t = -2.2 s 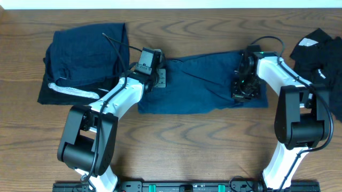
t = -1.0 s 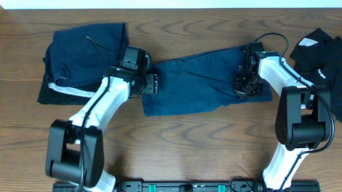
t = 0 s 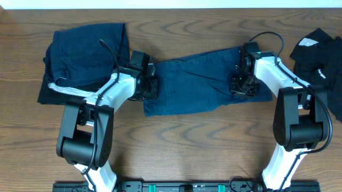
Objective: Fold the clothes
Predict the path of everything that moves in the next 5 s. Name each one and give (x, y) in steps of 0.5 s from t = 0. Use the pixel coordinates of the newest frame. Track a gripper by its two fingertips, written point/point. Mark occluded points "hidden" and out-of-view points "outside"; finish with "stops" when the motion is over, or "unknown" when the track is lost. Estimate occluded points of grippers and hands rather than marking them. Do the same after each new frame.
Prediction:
navy blue shorts: (206, 83) (206, 83) (206, 83) (205, 83) (205, 83) (203, 82) (201, 81) (199, 80) (198, 78) stops
robot's left gripper: (150, 94)/(156, 94) (146, 94)/(155, 93) (141, 95)/(155, 93) (143, 96)/(153, 94) (150, 95)/(150, 95) (145, 87)/(146, 87) (145, 78)/(145, 78) (146, 69)/(146, 69) stops
robot's right gripper: (233, 95)/(239, 96) (234, 80)/(236, 80) (210, 71)/(213, 71) (199, 85)/(202, 86) (197, 86)/(200, 86) (198, 87)/(199, 87) (201, 81)/(201, 81) (187, 105)/(187, 105) (193, 85)/(193, 85) (191, 91)/(191, 91) (193, 78)/(193, 78)

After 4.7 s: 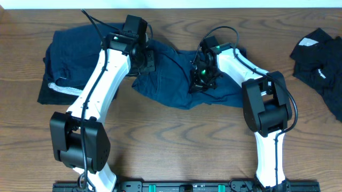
navy blue shorts: (196, 78) (196, 78) (195, 78) (195, 78) (195, 78) (194, 78) (194, 77) (193, 76) (193, 76) (194, 76) (188, 76)
robot's right gripper: (189, 92)/(189, 92) (193, 74)/(193, 74) (182, 81)/(182, 81) (186, 57)/(186, 57) (185, 63)/(185, 63) (181, 66)/(181, 66) (181, 61)/(181, 61) (181, 58)/(181, 58) (180, 61)/(180, 61) (195, 66)/(195, 66) (172, 85)/(172, 85)

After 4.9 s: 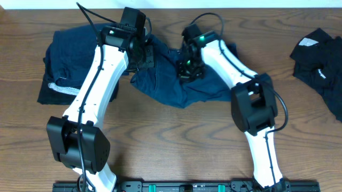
navy blue shorts: (190, 74) (181, 82) (181, 83) (182, 83) (185, 82) (191, 81) (199, 81) (204, 81) (207, 81) (204, 81) (202, 81)
robot's left gripper: (144, 65)/(145, 64) (144, 66)/(145, 66) (144, 66)/(145, 66) (148, 66)/(149, 66) (153, 60)/(154, 60) (169, 58)/(170, 58) (190, 61)/(191, 61) (196, 60)/(197, 60) (196, 59)/(197, 59) (199, 56)/(201, 56) (197, 58)/(199, 58)
robot's right gripper: (177, 83)/(177, 83) (158, 91)/(158, 91) (182, 83)/(182, 83) (209, 82)/(209, 82) (207, 90)/(207, 90) (207, 89)/(207, 89) (205, 88)/(205, 88) (206, 87)/(206, 87) (226, 79)/(226, 79) (226, 91)/(226, 91) (213, 93)/(213, 93)

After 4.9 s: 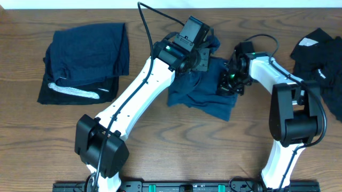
robot's left gripper: (200, 58)/(201, 58) (190, 65)/(192, 65) (202, 71)/(203, 71) (202, 73)/(203, 73) (203, 72)/(203, 72) (203, 72)/(203, 72) (211, 75)/(212, 75) (212, 76)/(213, 76) (212, 76)/(214, 76) (204, 73)/(216, 76) (202, 81)/(204, 81)
robot's right gripper: (217, 93)/(217, 93) (201, 93)/(201, 93) (201, 93)/(201, 93) (206, 90)/(207, 90) (222, 90)/(223, 91) (223, 92)/(224, 92) (223, 92)/(223, 92) (224, 93)/(224, 93) (235, 77)/(238, 78) (230, 66)/(232, 67) (221, 62)/(221, 62)

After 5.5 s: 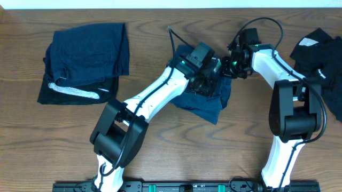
navy blue shorts: (199, 84) (199, 84) (199, 84) (199, 84) (199, 84) (199, 84) (199, 84) (199, 84) (199, 84) (199, 84) (189, 79)
robot's left gripper: (210, 90)/(212, 90) (211, 104)/(214, 105) (210, 105)/(210, 105) (190, 90)/(192, 89) (189, 107)/(190, 106) (190, 76)/(194, 77) (187, 56)/(193, 57) (182, 44)/(188, 45) (178, 81)/(180, 82) (184, 96)/(186, 96) (165, 99)/(169, 99)
robot's right gripper: (220, 74)/(220, 74) (221, 75)/(221, 75) (221, 74)/(221, 74) (223, 71)/(223, 71) (223, 70)/(223, 70) (228, 55)/(228, 55) (229, 72)/(229, 72) (227, 75)/(227, 75) (225, 71)/(242, 73) (223, 71)/(246, 74) (223, 71)/(246, 74)

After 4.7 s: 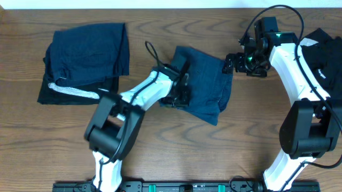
navy blue shorts: (199, 84) (183, 76) (181, 75) (180, 74) (179, 74) (179, 74) (179, 74) (179, 73) (180, 73) stops
robot's left gripper: (180, 106)/(183, 106) (147, 82)/(155, 81) (132, 64)/(151, 61) (148, 79)/(168, 74) (151, 85)/(172, 80) (151, 92)/(172, 82) (152, 96)/(172, 86) (160, 93)/(171, 87) (164, 90)/(168, 89) (165, 87)/(168, 86) (157, 69)/(159, 70)

